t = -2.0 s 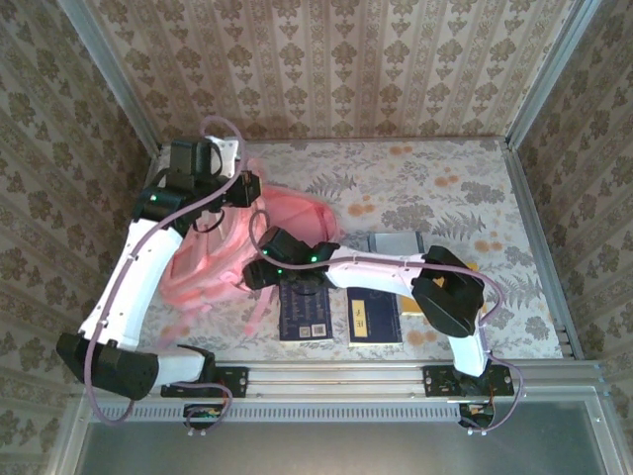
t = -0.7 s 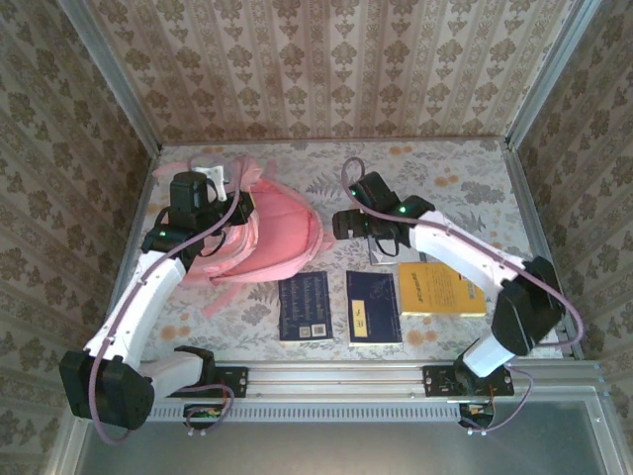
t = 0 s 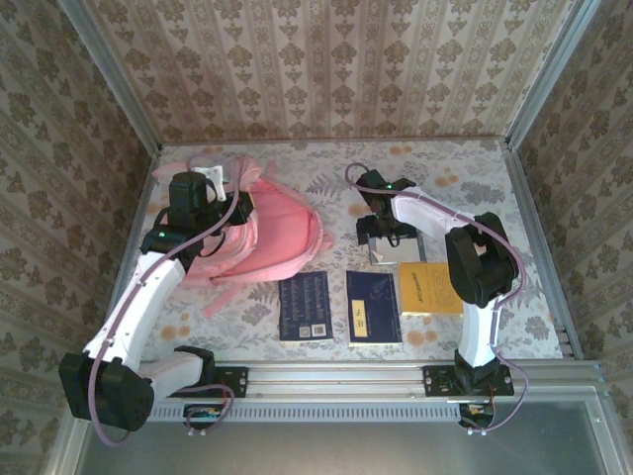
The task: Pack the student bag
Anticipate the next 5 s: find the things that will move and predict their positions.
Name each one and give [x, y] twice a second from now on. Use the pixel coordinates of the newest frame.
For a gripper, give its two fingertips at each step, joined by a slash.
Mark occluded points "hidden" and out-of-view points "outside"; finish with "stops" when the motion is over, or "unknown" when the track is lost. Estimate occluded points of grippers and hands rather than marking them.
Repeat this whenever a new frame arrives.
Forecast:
small white and grey notebook: [397, 248] [397, 248] [396, 248] [396, 248] [396, 248] [387, 249] [379, 248] [375, 248] [374, 251] [381, 249] [395, 239]
robot's left gripper: [249, 198]/[250, 198] [252, 199]/[252, 199] [285, 205]/[305, 204] [345, 232]/[365, 228] [358, 244]/[373, 237] [359, 242]/[371, 235] [362, 244]/[374, 237] [361, 243]/[372, 237] [357, 241]/[366, 235] [344, 218]/[358, 211] [322, 198]/[340, 191]
robot's right gripper: [368, 239]/[402, 235] [376, 241]/[409, 239] [400, 232]/[431, 243] [393, 231]/[422, 245] [393, 229]/[420, 246] [386, 229]/[409, 249] [370, 224]/[388, 246] [364, 227]/[378, 247] [367, 236]/[378, 250] [377, 236]/[392, 247] [386, 228]/[403, 238]

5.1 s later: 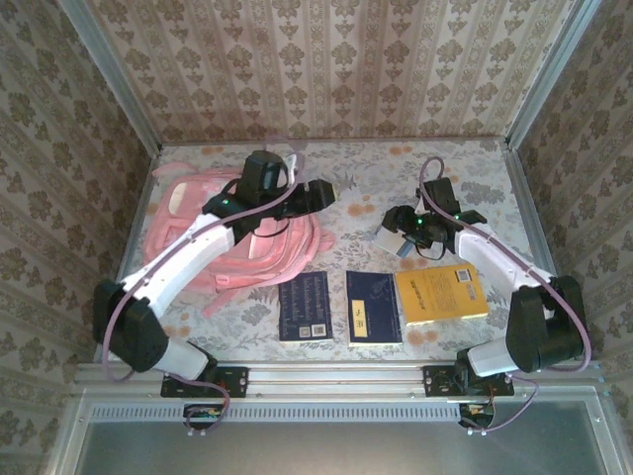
small white and grey notebook: [398, 237] [374, 218] [361, 218] [356, 222] [350, 215] [346, 211] [344, 212] [343, 211] [342, 211] [356, 219] [370, 227]
robot's left gripper: [315, 201]/[334, 195] [253, 209]/[273, 200] [242, 226]/[266, 220] [241, 219]/[265, 212] [307, 223]/[323, 206] [324, 205]/[328, 198] [318, 197]/[319, 195] [311, 194]/[312, 192] [293, 206]/[304, 194] [236, 200]/[254, 190] [251, 211]/[267, 202]
robot's right gripper: [386, 223]/[402, 233] [363, 205]/[380, 211] [354, 209]/[369, 214] [349, 216]/[364, 221] [346, 199]/[357, 208] [344, 200]/[354, 211] [344, 207]/[360, 224] [349, 209]/[352, 218] [354, 216]/[355, 218] [385, 232]/[388, 235] [389, 233]/[392, 235]

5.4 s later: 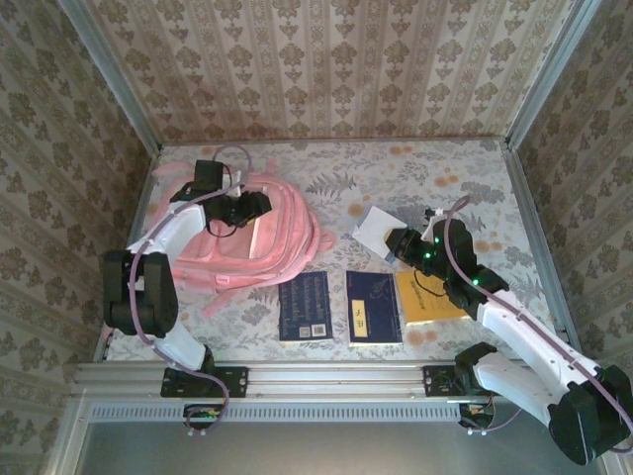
pink backpack: [231, 228] [236, 230] [238, 232] [238, 232] [238, 232] [241, 232] [244, 232] [248, 232] [251, 224] [255, 210] [255, 208]
robot's left gripper: [261, 215]/[271, 209] [269, 216]/[271, 215] [268, 220]/[275, 218] [272, 224]/[279, 222] [271, 229]/[277, 227] [262, 213]/[262, 212] [244, 191]/[244, 191] [249, 188]/[249, 188] [251, 168]/[251, 168] [254, 172]/[254, 172] [255, 172]/[255, 172]
robot's right gripper: [387, 235]/[390, 237] [384, 239]/[387, 241] [382, 240]/[385, 242] [379, 240]/[382, 243] [378, 240]/[381, 242] [376, 236]/[379, 238] [334, 224]/[337, 226] [262, 222]/[264, 223] [236, 221]/[251, 227] [272, 224]/[302, 229] [329, 207]/[363, 213]

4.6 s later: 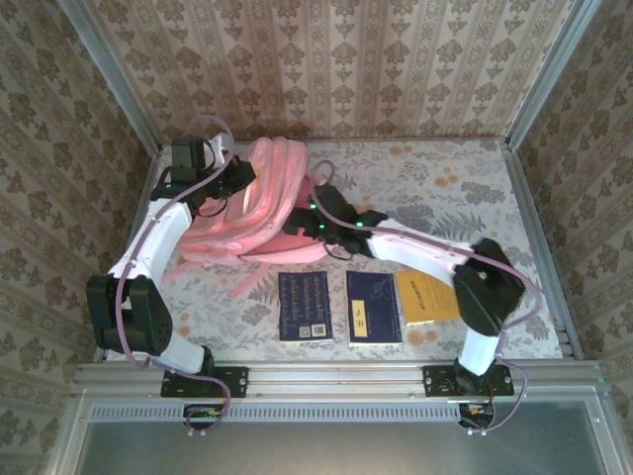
yellow book: [441, 294] [441, 294] [441, 294] [441, 294] [441, 294] [435, 286] [420, 265] [420, 265] [420, 265] [419, 264] [414, 256]
robot's left gripper: [255, 172]/[255, 172] [254, 173]/[255, 173] [258, 179]/[258, 179] [251, 180]/[251, 180] [258, 194]/[263, 188] [292, 195]/[310, 189] [338, 207]/[356, 204] [374, 231]/[391, 230] [391, 248]/[407, 248] [392, 250]/[407, 250] [388, 246]/[402, 245]
robot's right gripper: [289, 221]/[321, 226] [331, 211]/[365, 217] [350, 242]/[389, 242] [420, 268]/[453, 287] [440, 293]/[456, 327] [440, 294]/[458, 326] [429, 252]/[450, 280] [434, 266]/[451, 296] [433, 268]/[449, 295] [429, 262]/[444, 288] [425, 255]/[434, 273]

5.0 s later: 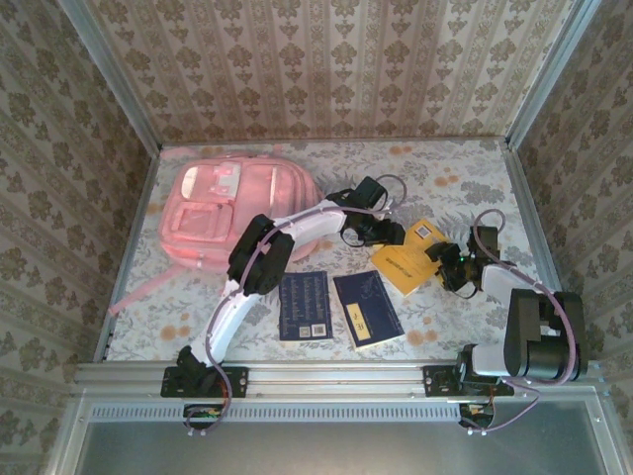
yellow book: [414, 256] [414, 256] [415, 251] [402, 237] [375, 229] [360, 229] [346, 219] [331, 202] [329, 188] [335, 179] [376, 193]
robot's left gripper: [388, 246]/[402, 245] [388, 245]/[401, 244] [387, 247]/[400, 246] [336, 208]/[351, 203] [342, 227]/[353, 220] [347, 224]/[349, 223] [330, 214]/[332, 213] [317, 205]/[318, 202] [317, 189]/[318, 186] [314, 188]/[315, 185] [277, 190]/[289, 179]
robot's right gripper: [425, 255]/[434, 273] [423, 246]/[430, 259] [422, 252]/[424, 254] [410, 223]/[412, 225] [381, 226]/[382, 228] [371, 228]/[374, 230] [375, 218]/[396, 232] [347, 230]/[358, 247] [341, 209]/[344, 227] [342, 201]/[342, 203] [396, 211]/[398, 213]

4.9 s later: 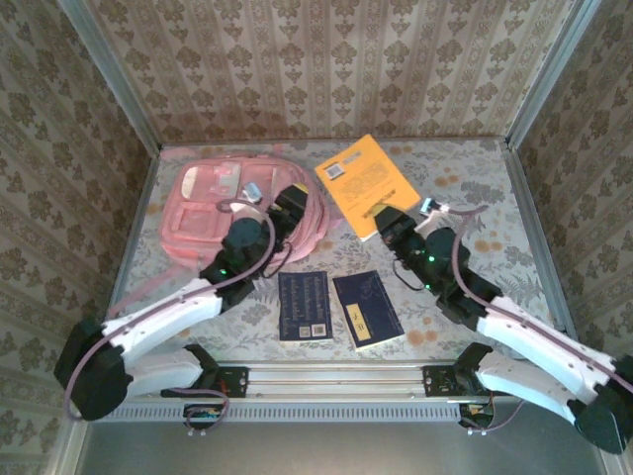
pink backpack: [244, 212] [244, 212] [244, 212] [244, 212] [244, 212] [254, 210] [264, 207] stops
yellow book: [367, 186] [402, 216] [390, 228] [390, 230] [389, 233] [386, 219] [364, 200] [316, 189] hidden hidden hidden
robot's left gripper: [297, 197]/[303, 186] [248, 181]/[266, 173] [275, 192]/[288, 186] [279, 196]/[287, 192] [279, 199]/[279, 199] [271, 177]/[271, 177] [262, 160]/[262, 160] [259, 154]/[259, 154] [262, 153]/[262, 153] [258, 153]/[258, 153] [256, 158]/[256, 158]
robot's right gripper: [377, 207]/[378, 210] [408, 235]/[410, 237] [400, 244]/[403, 245] [400, 244]/[403, 246] [400, 245]/[403, 246] [400, 239]/[403, 240] [387, 207]/[390, 209] [333, 194]/[335, 196] [284, 203]/[286, 205] [278, 207]/[296, 213] [332, 201]/[354, 207]

